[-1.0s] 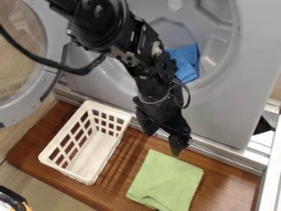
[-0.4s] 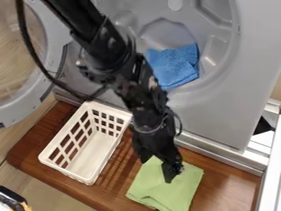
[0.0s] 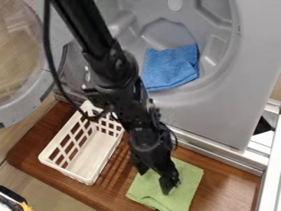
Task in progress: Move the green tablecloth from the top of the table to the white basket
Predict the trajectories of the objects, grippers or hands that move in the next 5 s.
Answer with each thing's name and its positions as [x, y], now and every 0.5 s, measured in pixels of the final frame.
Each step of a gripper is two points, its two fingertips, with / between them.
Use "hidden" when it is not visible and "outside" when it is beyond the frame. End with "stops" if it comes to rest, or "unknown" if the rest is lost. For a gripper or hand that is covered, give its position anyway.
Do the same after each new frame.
green cloth: [166, 182] [167, 182] [167, 176] [164, 162] [161, 149] [135, 143] [93, 142] [88, 147] [87, 148] [91, 152] [94, 154]
black robot gripper: [142, 174]/[166, 194] [147, 181]/[165, 196] [153, 177]/[158, 181] [150, 161]/[154, 164] [146, 145]/[150, 148] [119, 139]/[123, 142] [77, 140]/[80, 143] [79, 146]/[82, 149] [77, 145]/[90, 152] [83, 140]/[101, 149] [87, 137]/[108, 148]

